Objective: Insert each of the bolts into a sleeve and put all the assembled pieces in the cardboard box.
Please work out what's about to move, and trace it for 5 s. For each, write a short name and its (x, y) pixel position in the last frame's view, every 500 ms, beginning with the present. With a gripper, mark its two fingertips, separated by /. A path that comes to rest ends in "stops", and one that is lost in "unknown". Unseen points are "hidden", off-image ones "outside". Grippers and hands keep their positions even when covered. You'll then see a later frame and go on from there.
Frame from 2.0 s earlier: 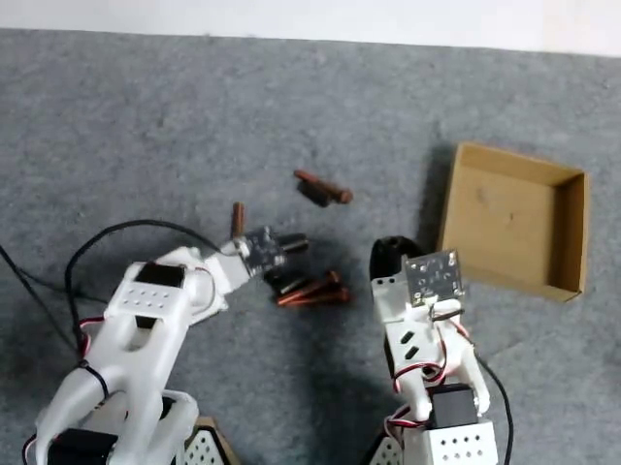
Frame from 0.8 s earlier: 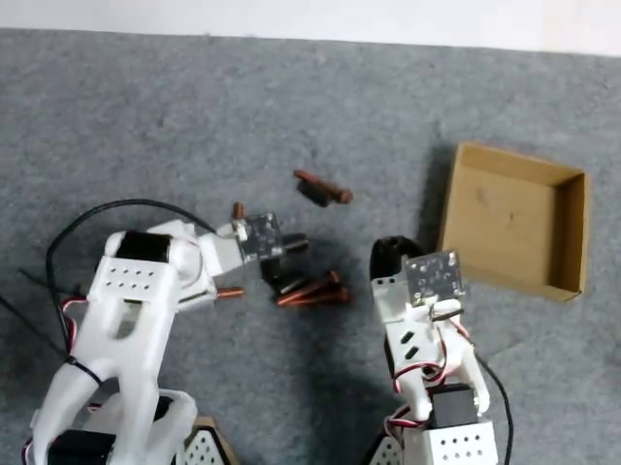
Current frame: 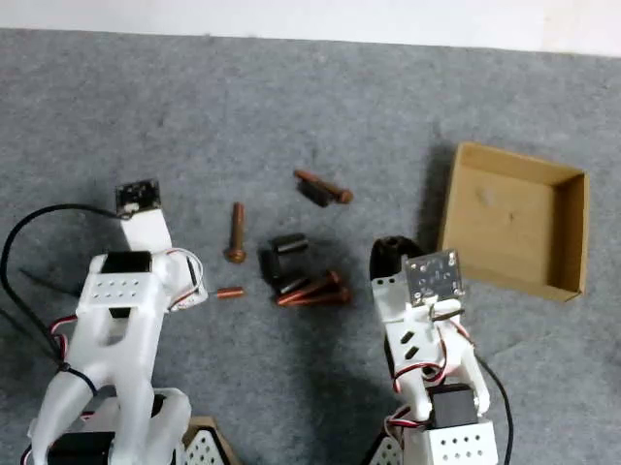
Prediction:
copper bolt: (208, 295) hidden (207, 290) (206, 287) (205, 288) (206, 290) (204, 297) (200, 307) (195, 311) (191, 268) (216, 255)
black sleeve: (392, 253) (392, 253) (392, 253) (392, 253) (392, 253) (392, 253) (392, 253) (392, 253) (387, 253) (337, 268) (307, 280)
left gripper: (173, 291)/(204, 285) (194, 297)/(244, 282) (196, 298)/(248, 271) (185, 296)/(229, 260) (184, 294)/(205, 273) (186, 293)/(196, 281) (186, 295)/(196, 285) (183, 300)/(194, 291) (180, 302)/(190, 293) (174, 260)/(183, 251) (201, 242)/(212, 232)
right gripper: (381, 244)/(404, 241) (381, 244)/(404, 241) (381, 244)/(404, 241) (381, 244)/(404, 241) (381, 244)/(404, 241) (381, 244)/(404, 241) (381, 244)/(404, 241) (381, 244)/(404, 241) (376, 245)/(398, 242) (322, 266)/(343, 254) (294, 282)/(310, 267)

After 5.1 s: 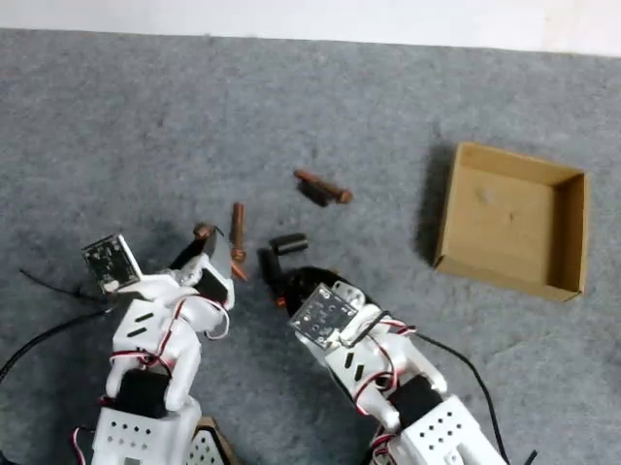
copper bolt: (221, 253) (228, 232) (258, 242) (257, 231) (265, 235) (266, 239) (269, 243) (291, 265) (343, 258) (401, 243) (440, 233)
black sleeve: (301, 283) (302, 276) (302, 273) (302, 273) (305, 270) (305, 270) (305, 270) (305, 273) (349, 260) (403, 242) (440, 233)
left gripper: (207, 238)/(217, 229) (209, 217)/(219, 207) (241, 226)/(252, 215) (240, 215)/(251, 205) (248, 220)/(260, 210) (249, 223)/(261, 214) (254, 228)/(266, 218) (278, 248)/(289, 239) (250, 238)/(260, 232) (209, 219)/(219, 217) (190, 212)/(200, 212)
right gripper: (288, 285)/(304, 269) (288, 280)/(303, 264) (288, 276)/(303, 261) (288, 276)/(303, 261) (291, 273)/(306, 258) (292, 272)/(306, 256) (292, 272)/(307, 257) (294, 265)/(309, 249) (337, 247)/(355, 236) (390, 227)/(413, 222) (428, 220)/(452, 220)

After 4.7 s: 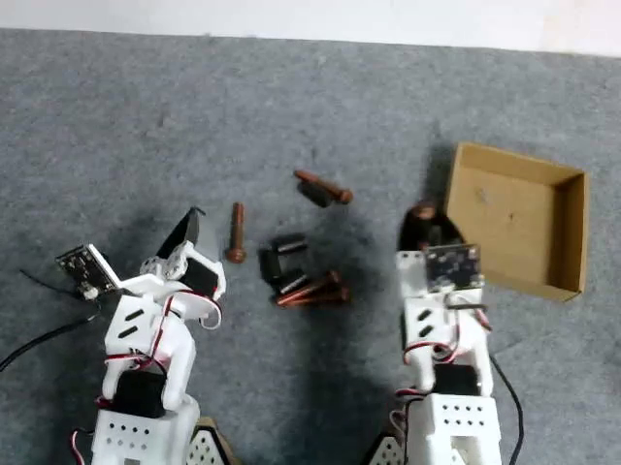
copper bolt: (424, 236) (451, 231) (478, 226) (500, 222) stops
black sleeve: (424, 234) (451, 232) (477, 229) (499, 227) stops
black sleeve: (270, 265) (270, 265) (270, 265) (270, 265) (270, 265) hidden hidden hidden (312, 244) (348, 251) (358, 256)
left gripper: (192, 211)/(202, 211) (189, 212)/(199, 213) (187, 213)/(196, 214) (181, 214)/(191, 215) (167, 213)/(177, 214) (157, 213)/(168, 213) (153, 213)/(163, 213) (153, 213)/(163, 213) (153, 213)/(163, 213) (145, 214)/(154, 214) (176, 217)/(187, 216)
right gripper: (411, 219)/(436, 217) (439, 220)/(462, 222) (468, 222)/(489, 226) (462, 228)/(482, 232) (322, 252)/(342, 243) (259, 264)/(281, 249) (256, 267)/(279, 251) (265, 265)/(286, 253) (295, 252)/(315, 242) (338, 256)/(359, 249) (347, 261)/(369, 255)

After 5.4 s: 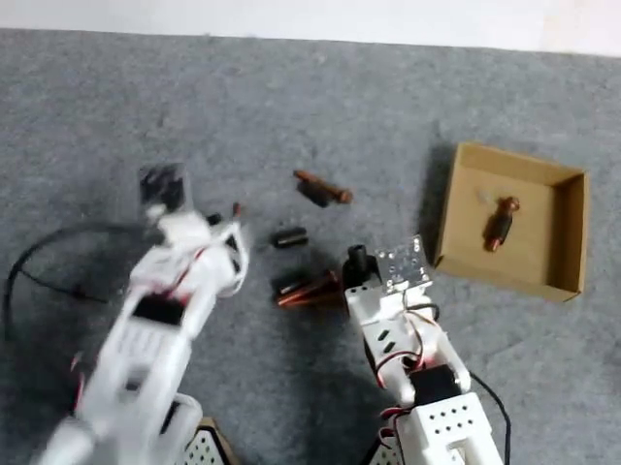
copper bolt: (237, 232) hidden hidden (213, 232) stops
left gripper: (209, 221)/(221, 218) (231, 232)/(249, 231) (223, 232)/(255, 228) (205, 233)/(248, 227) stops

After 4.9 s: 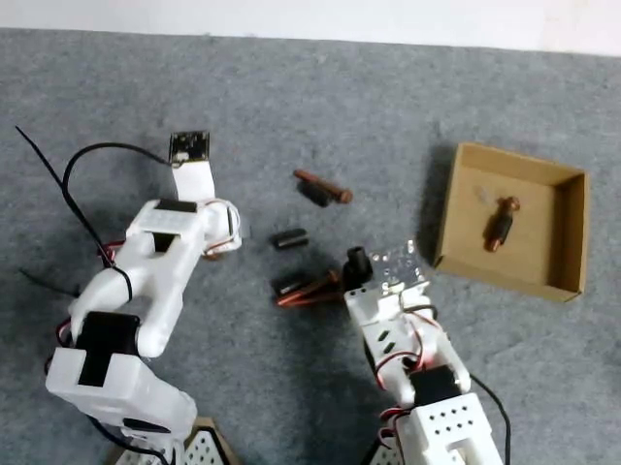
copper bolt: (213, 232) (213, 232) (206, 233) (212, 249) (231, 285) (230, 289) (230, 294) (229, 297) (229, 297) hidden hidden
left gripper: (205, 234)/(249, 230) (205, 234)/(225, 232) (199, 236)/(214, 236) (206, 245)/(214, 254) (222, 280)/(229, 293) (214, 283)/(236, 297) (206, 286)/(243, 301) (199, 292)/(256, 289) (188, 299)/(243, 267) (202, 305)/(255, 268) (215, 313)/(265, 292)

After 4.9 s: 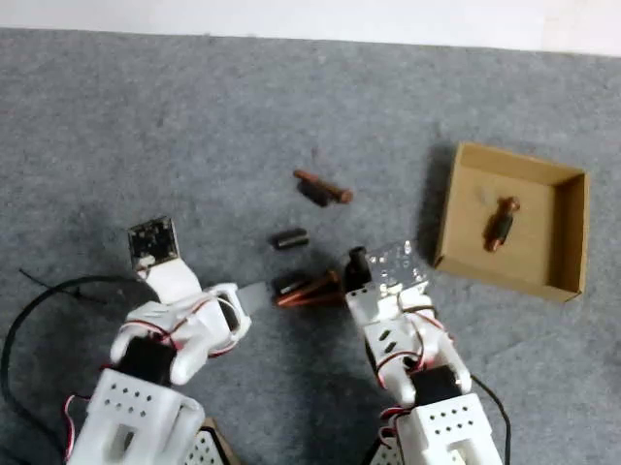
copper bolt: hidden (229, 297) (227, 293) (224, 288) (222, 285) (219, 288) (213, 297) (207, 294) (204, 273) (216, 262) (237, 262)
black sleeve: (359, 262) (359, 262) (359, 262) (359, 262) (359, 262) (359, 262) (359, 262) (341, 273) (295, 298) (274, 309) (273, 309)
left gripper: (215, 314)/(268, 291) (213, 310)/(255, 295) (209, 303)/(257, 282) (204, 297)/(246, 272) (202, 292)/(229, 271) (200, 292)/(211, 280) (196, 295)/(206, 285) (193, 289)/(202, 279) (190, 268)/(199, 258) (200, 255)/(211, 244) (222, 251)/(233, 240)
right gripper: (348, 266)/(371, 261) (348, 266)/(371, 261) (348, 266)/(371, 261) (348, 266)/(371, 261) (348, 266)/(371, 261) (348, 267)/(371, 261) (348, 267)/(371, 261) (331, 278)/(352, 270) (289, 305)/(304, 290) (270, 316)/(284, 299) (269, 317)/(282, 299)

